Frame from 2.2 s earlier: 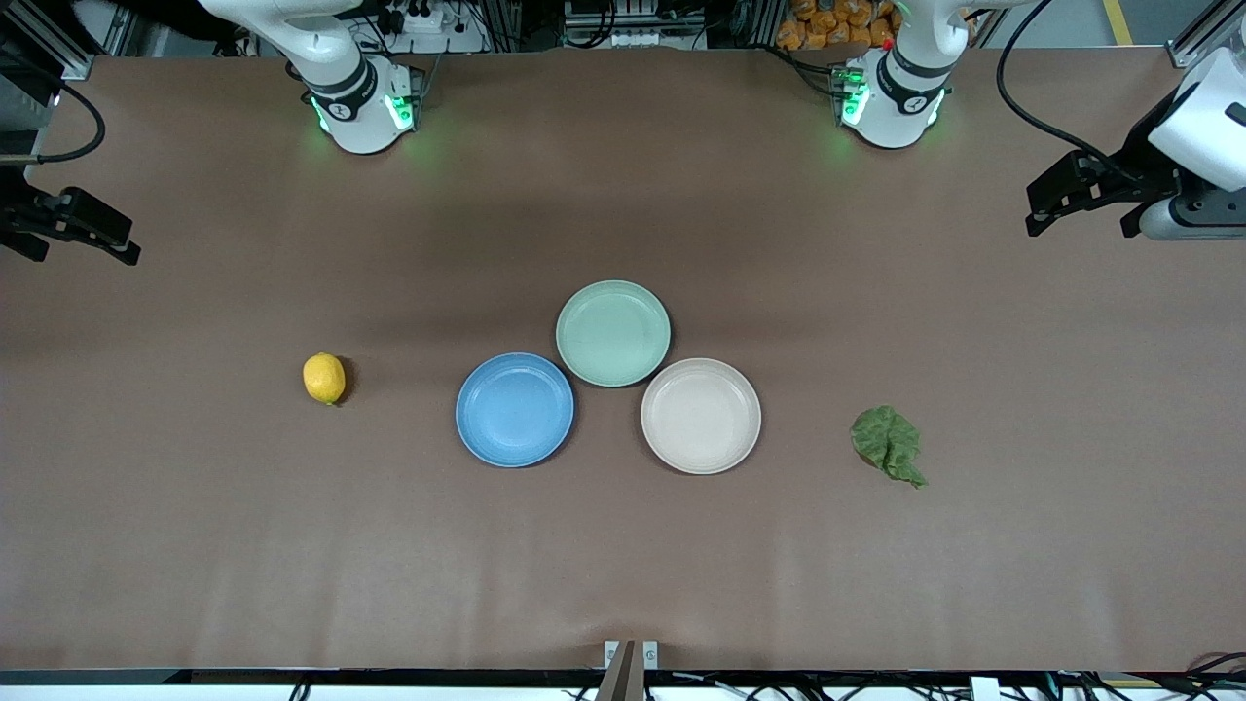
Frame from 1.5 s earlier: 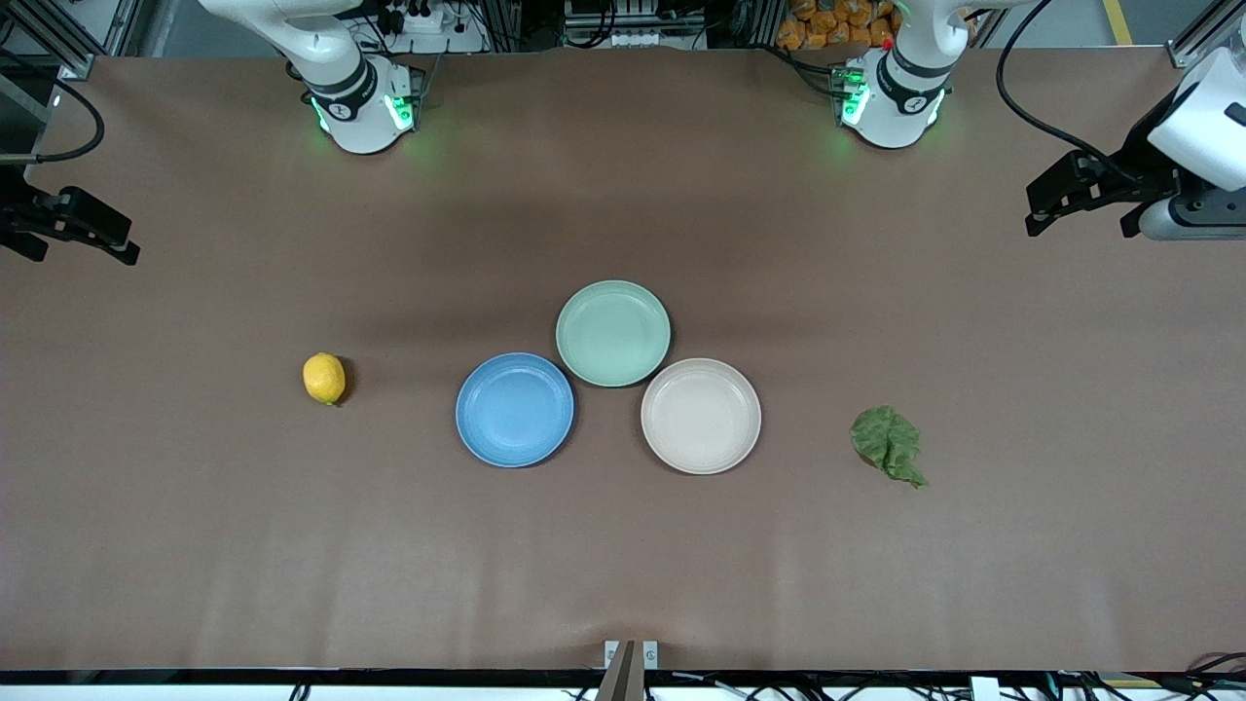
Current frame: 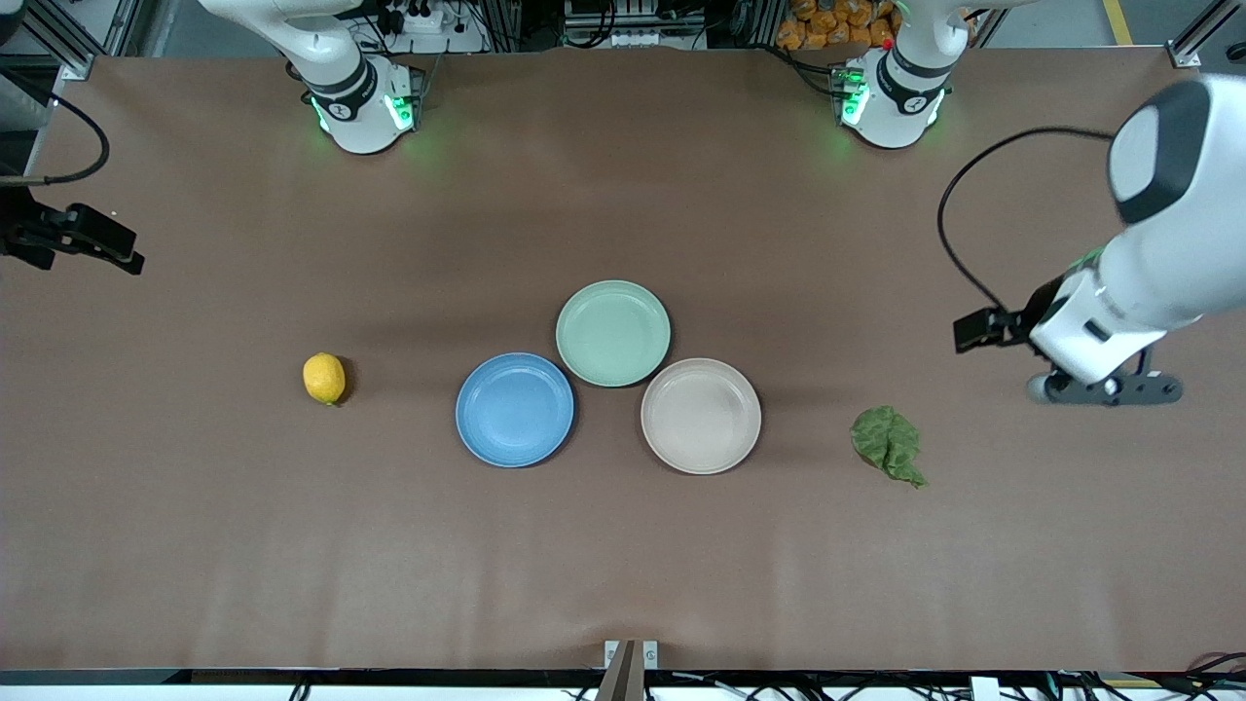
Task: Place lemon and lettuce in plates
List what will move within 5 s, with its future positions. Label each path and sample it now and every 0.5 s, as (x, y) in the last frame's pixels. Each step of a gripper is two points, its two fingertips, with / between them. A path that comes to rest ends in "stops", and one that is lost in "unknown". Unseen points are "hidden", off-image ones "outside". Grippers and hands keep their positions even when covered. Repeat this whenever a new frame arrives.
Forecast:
green lettuce leaf: (888, 444) (888, 444) (888, 444) (888, 444) (888, 444) (888, 444) (889, 444) (892, 449) (891, 457) (864, 459) (780, 431)
robot's left gripper: (961, 345)/(1033, 346) (924, 401)/(986, 399) (895, 430)/(954, 429) (885, 443)/(941, 446) (872, 441)/(925, 449) (873, 439)/(925, 450) (871, 445)/(913, 454) (891, 455)/(895, 456) (893, 465)/(895, 465) (852, 462)/(854, 462) (770, 436)/(772, 435)
robot's right gripper: (54, 262)/(136, 265) (83, 283)/(162, 287) (120, 306)/(194, 310) (157, 325)/(223, 329) (179, 353)/(241, 358) (216, 375)/(273, 379) (245, 383)/(300, 387) (261, 389)/(314, 392) (277, 386)/(328, 389) (289, 382)/(338, 385) (297, 380)/(346, 382)

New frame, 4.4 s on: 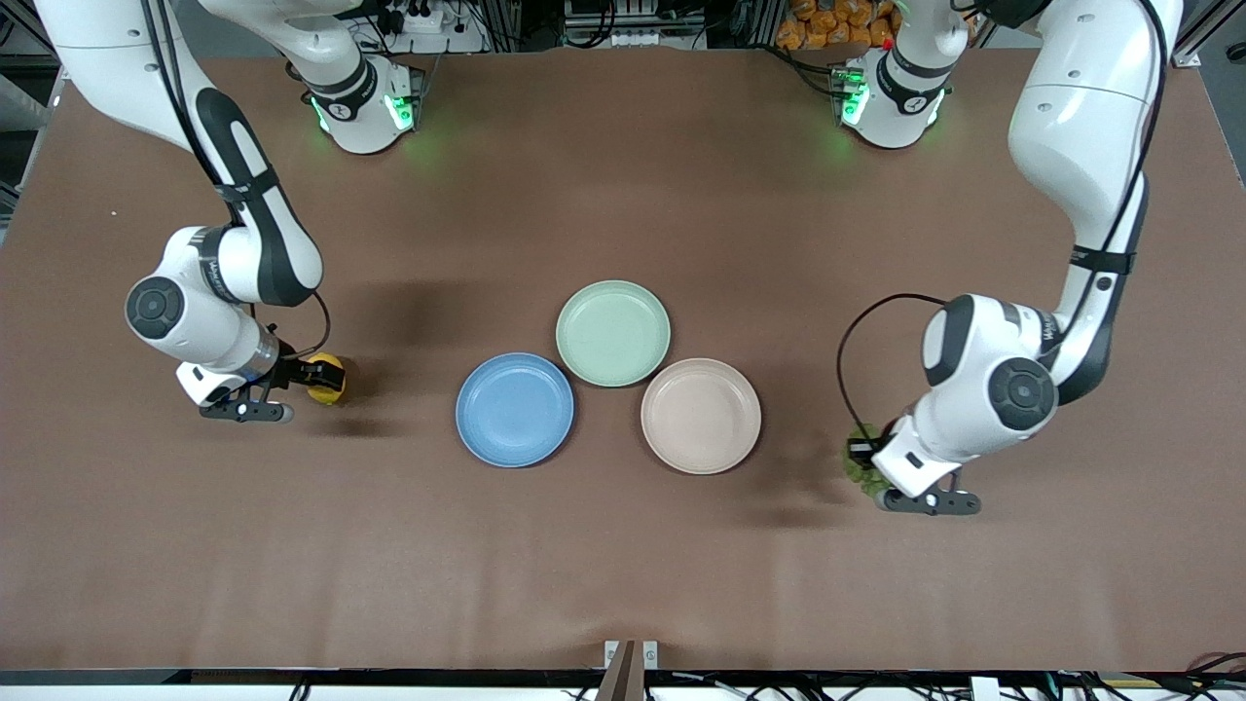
yellow lemon: (323, 378) (323, 378) (324, 378) (325, 378) (329, 380) (349, 387) (401, 397) (458, 403) (489, 405) (499, 406) (504, 409)
green lettuce leaf: (876, 463) (791, 435) (725, 417) (702, 423) stops
robot's left gripper: (862, 464)/(864, 464) (782, 441)/(784, 440) (708, 407)/(710, 407) (691, 405)/(729, 402) (737, 437)/(792, 429) (791, 450)/(847, 440) (846, 427)/(905, 422) (895, 373)/(956, 369) (913, 329)/(974, 326) (952, 338)/(1020, 334) (999, 335)/(1075, 330)
robot's right gripper: (287, 383)/(337, 386) (297, 380)/(345, 382) (303, 382)/(351, 384) (315, 385)/(346, 386) (316, 382)/(347, 383) (336, 398)/(370, 397) (390, 404)/(423, 405) (446, 411)/(479, 414) (476, 410)/(509, 413) (484, 409)/(517, 412) (482, 408)/(532, 411)

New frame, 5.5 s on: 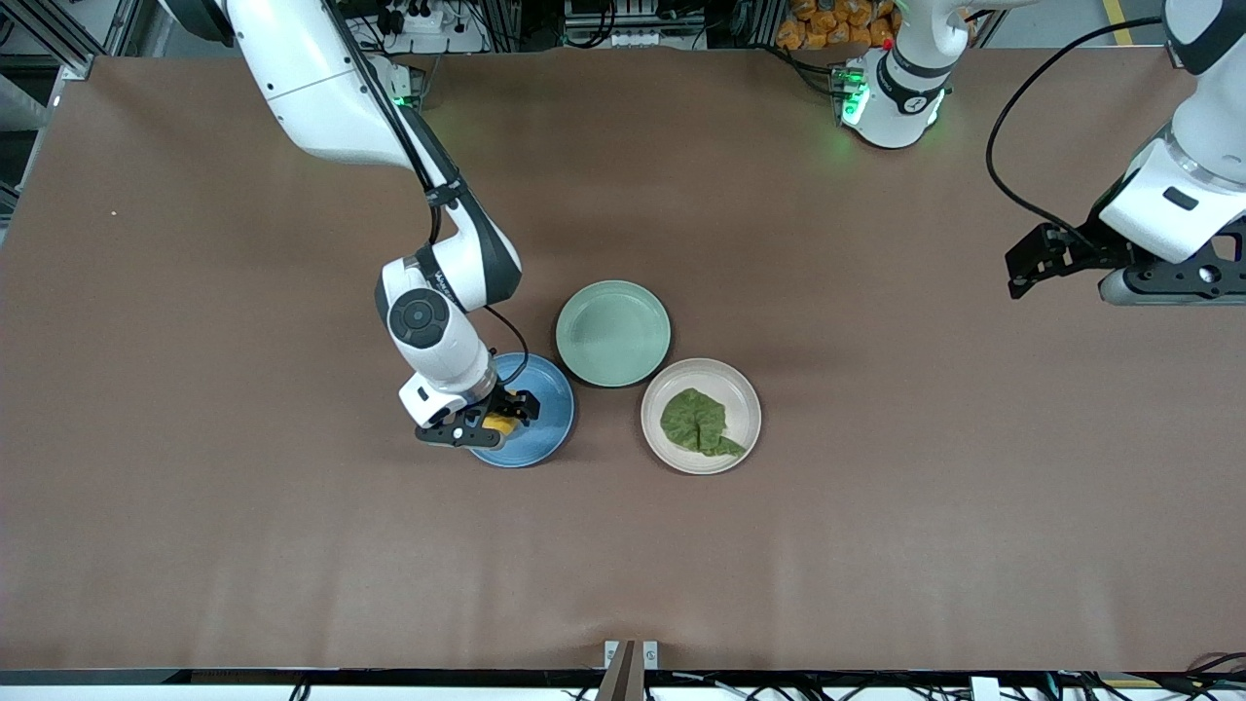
robot's left gripper: (1015, 293)/(1097, 294) (1024, 266)/(1107, 267) (1024, 256)/(1106, 257) (1024, 253)/(1106, 255) (1021, 253)/(1103, 254) (1021, 252)/(1104, 254) (1024, 251)/(1106, 253) (1025, 250)/(1109, 251) (1030, 244)/(1115, 245) (1037, 243)/(1121, 244) (1041, 244)/(1126, 244)
robot's right gripper: (475, 416)/(526, 420) (438, 417)/(492, 420) (365, 423)/(422, 425) (291, 411)/(350, 412) (228, 410)/(290, 412) (172, 381)/(235, 385) (145, 335)/(207, 340) (111, 315)/(175, 322) (71, 276)/(138, 283) (58, 258)/(129, 266) (22, 249)/(99, 255)

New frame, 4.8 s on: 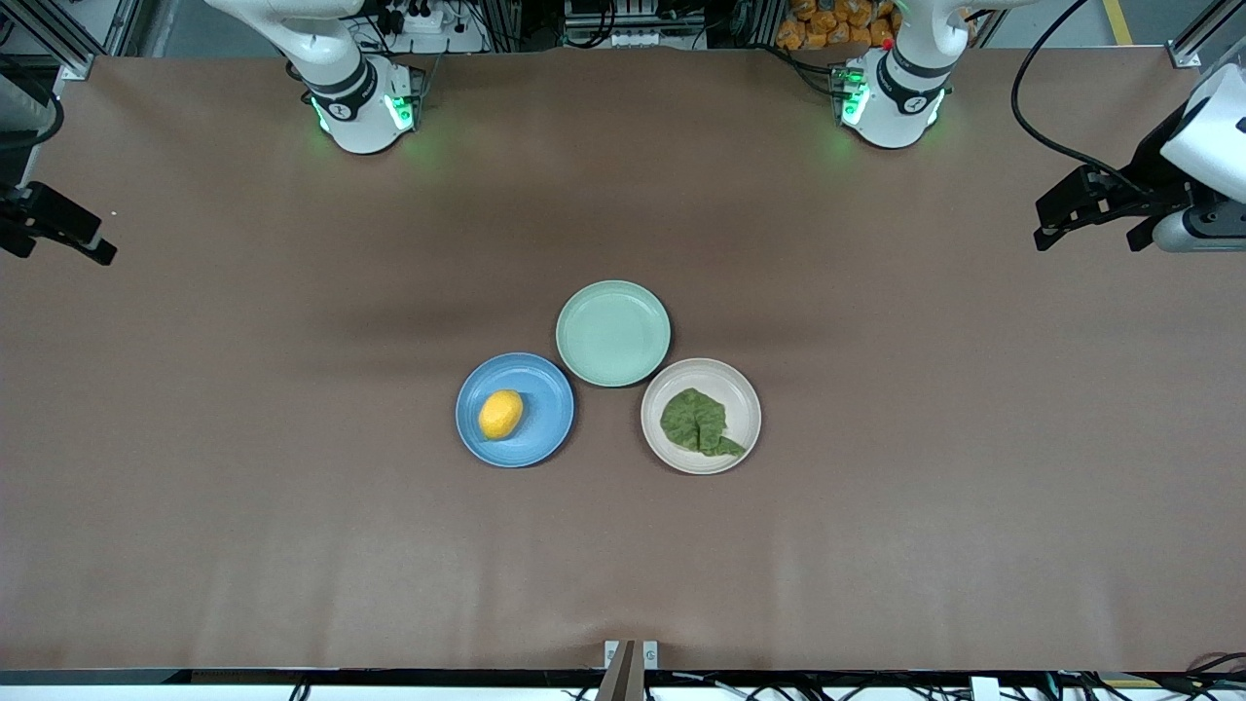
robot's right gripper: (34, 251)/(109, 258) (23, 232)/(101, 238) (46, 213)/(122, 219) (43, 213)/(125, 220) (41, 224)/(122, 231) stops

